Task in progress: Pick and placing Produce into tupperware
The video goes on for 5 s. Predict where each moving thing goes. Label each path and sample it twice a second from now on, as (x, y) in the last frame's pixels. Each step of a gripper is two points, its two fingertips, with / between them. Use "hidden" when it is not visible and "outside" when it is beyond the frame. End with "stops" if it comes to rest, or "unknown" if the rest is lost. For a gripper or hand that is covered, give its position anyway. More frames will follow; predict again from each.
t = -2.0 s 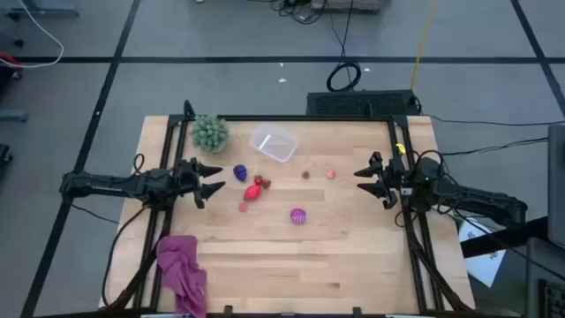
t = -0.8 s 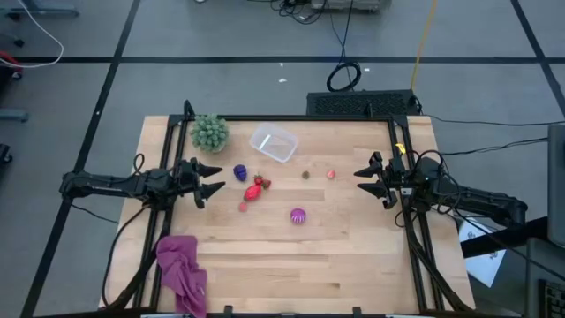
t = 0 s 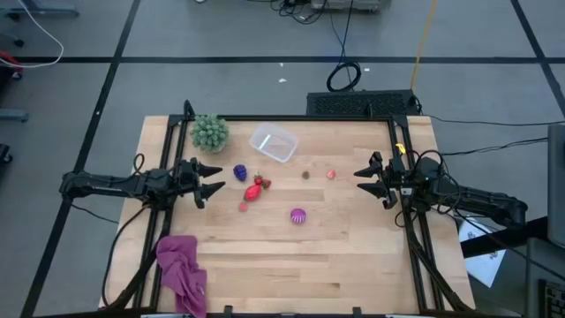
robot's left gripper: (223, 170)/(226, 183) (223, 170)/(225, 183) (223, 169)/(224, 179) (213, 167)/(208, 183) (198, 145)/(199, 162) (198, 143)/(200, 158) (193, 127)/(202, 144) (204, 140)/(217, 154) (215, 150)/(229, 162) (215, 145)/(232, 151) (226, 160)/(242, 165)
robot's right gripper: (356, 186)/(354, 176) (357, 184)/(353, 177) (364, 181)/(359, 172) (398, 181)/(390, 168) (388, 191)/(384, 176) (388, 185)/(384, 171) (365, 170)/(364, 155) (339, 154)/(342, 142) (341, 160)/(344, 149) stops

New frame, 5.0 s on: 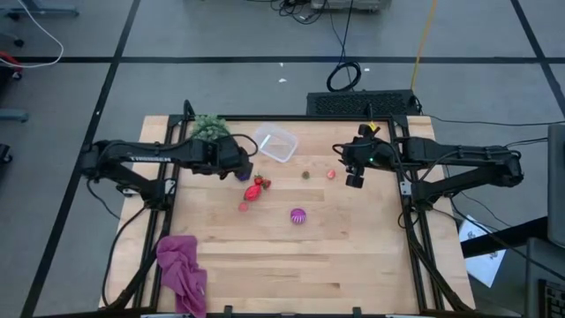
blue toy grapes: (240, 172) (240, 172) hidden hidden (240, 172) (240, 172) hidden hidden hidden hidden (272, 132)
robot's left gripper: (226, 160)/(242, 165) (230, 160)/(245, 167) (226, 163)/(241, 169) (230, 165)/(245, 170) (231, 165)/(246, 169) (232, 167)/(247, 171) (232, 170)/(246, 176) (233, 171)/(245, 175) (231, 168)/(243, 173) (252, 141)/(263, 145) (273, 129)/(283, 134)

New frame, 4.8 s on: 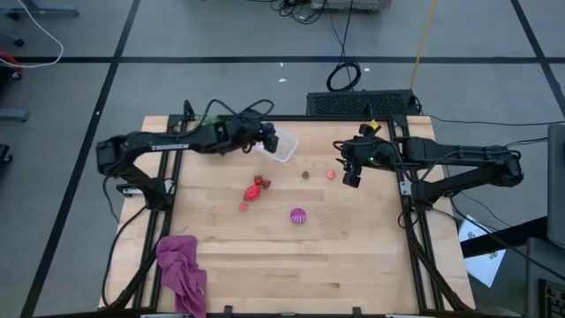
blue toy grapes: (267, 129) (279, 137) (280, 140) (282, 142) hidden hidden hidden hidden (286, 146) stops
robot's left gripper: (266, 125)/(276, 131) (276, 133)/(286, 139) (276, 138)/(285, 144) (273, 140)/(283, 145) (273, 142)/(283, 147) (273, 141)/(284, 147) (271, 126)/(284, 134) (250, 173)/(261, 186) (243, 186)/(256, 197) (247, 190)/(258, 201) (250, 189)/(260, 200)

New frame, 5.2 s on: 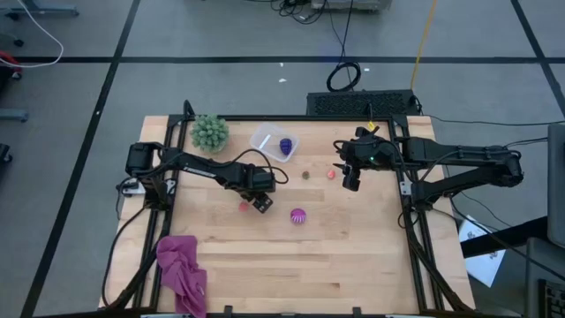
robot's left gripper: (250, 189)/(261, 200) (252, 190)/(260, 198) (248, 191)/(257, 200) (257, 149)/(266, 161) (266, 126)/(275, 134) (265, 135)/(273, 143) (263, 136)/(272, 144) (261, 133)/(270, 142) (259, 130)/(270, 141) (253, 139)/(265, 150) (251, 169)/(259, 184)

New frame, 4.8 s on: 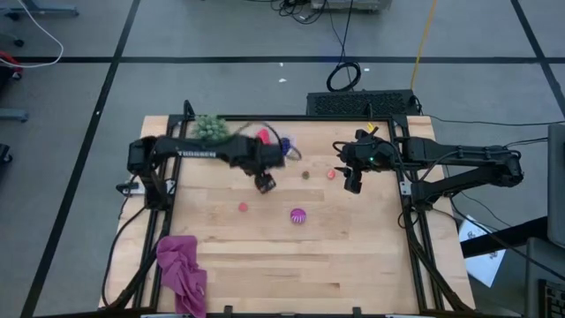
robot's left gripper: (253, 164)/(263, 178) (261, 168)/(269, 182) (262, 169)/(270, 183) (261, 173)/(268, 186) (255, 172)/(262, 186) (257, 172)/(265, 185) (259, 175)/(263, 185) (264, 171)/(268, 180) (268, 141)/(272, 151) (271, 133)/(276, 141) (269, 134)/(274, 141)

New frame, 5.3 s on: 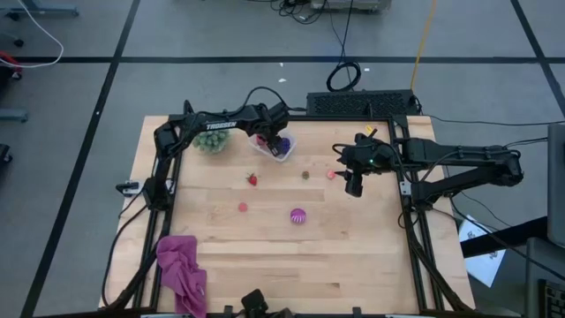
robot's left gripper: (270, 134)/(276, 142) (259, 129)/(266, 140) (245, 162)/(252, 174) (248, 173)/(254, 184) (246, 168)/(253, 179) (244, 171)/(255, 177) (250, 177)/(262, 181) (250, 179)/(261, 183) (250, 179)/(261, 183) (250, 179)/(260, 183) (255, 177)/(262, 180)

